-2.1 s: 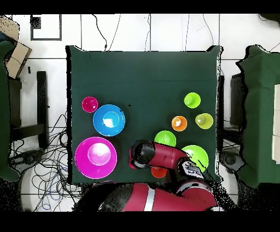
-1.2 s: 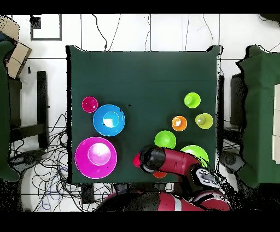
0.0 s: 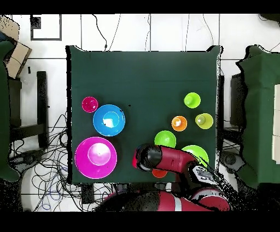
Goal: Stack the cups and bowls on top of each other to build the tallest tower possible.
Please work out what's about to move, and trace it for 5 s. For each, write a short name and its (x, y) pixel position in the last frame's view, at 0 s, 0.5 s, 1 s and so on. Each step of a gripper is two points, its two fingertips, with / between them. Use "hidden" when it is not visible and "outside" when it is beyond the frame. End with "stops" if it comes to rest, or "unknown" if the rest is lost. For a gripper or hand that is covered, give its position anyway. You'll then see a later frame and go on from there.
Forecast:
gripper: (144, 154)/(152, 157) (144, 154)/(151, 157) (143, 153)/(151, 156) (144, 150)/(151, 153) (145, 146)/(152, 149) (145, 144)/(153, 147) (147, 143)/(154, 146) stops

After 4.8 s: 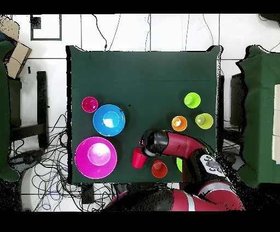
gripper: (148, 142)/(155, 145) (148, 141)/(155, 144) (147, 139)/(155, 142) (147, 139)/(154, 142) (146, 139)/(153, 142) (145, 138)/(152, 141) (144, 138)/(151, 141) (144, 138)/(152, 141) (147, 134)/(155, 138) (150, 132)/(157, 136) (150, 132)/(157, 136)

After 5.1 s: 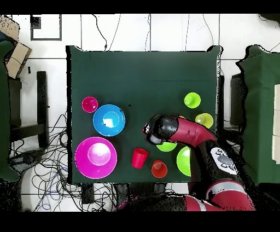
gripper: (150, 132)/(158, 136) (151, 132)/(158, 136) (151, 133)/(159, 137) (150, 132)/(158, 136) (154, 130)/(162, 134) (156, 131)/(163, 134) (156, 130)/(164, 134) (157, 132)/(164, 135) (155, 134)/(163, 138) (153, 135)/(160, 138) (152, 137)/(159, 140)

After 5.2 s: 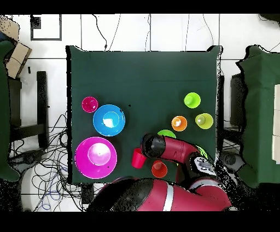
small green bowl: (166, 141) (164, 140) (164, 140) (164, 140) (164, 140) (164, 140) (165, 141) (166, 147) stops
gripper: (151, 139)/(158, 142) (152, 141)/(159, 144) (154, 141)/(161, 145) (154, 142)/(161, 145) (154, 141)/(161, 145) (154, 142)/(161, 145) (155, 142)/(161, 145) (159, 143)/(160, 143) (159, 143)/(160, 143) (160, 141)/(161, 142) (159, 139)/(160, 140)

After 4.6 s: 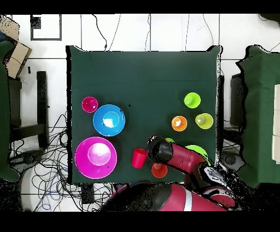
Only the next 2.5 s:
gripper: (160, 141)/(161, 141) (159, 139)/(159, 139) (158, 137)/(159, 138) (157, 136)/(158, 137) (157, 134)/(157, 135) (154, 131)/(155, 132)

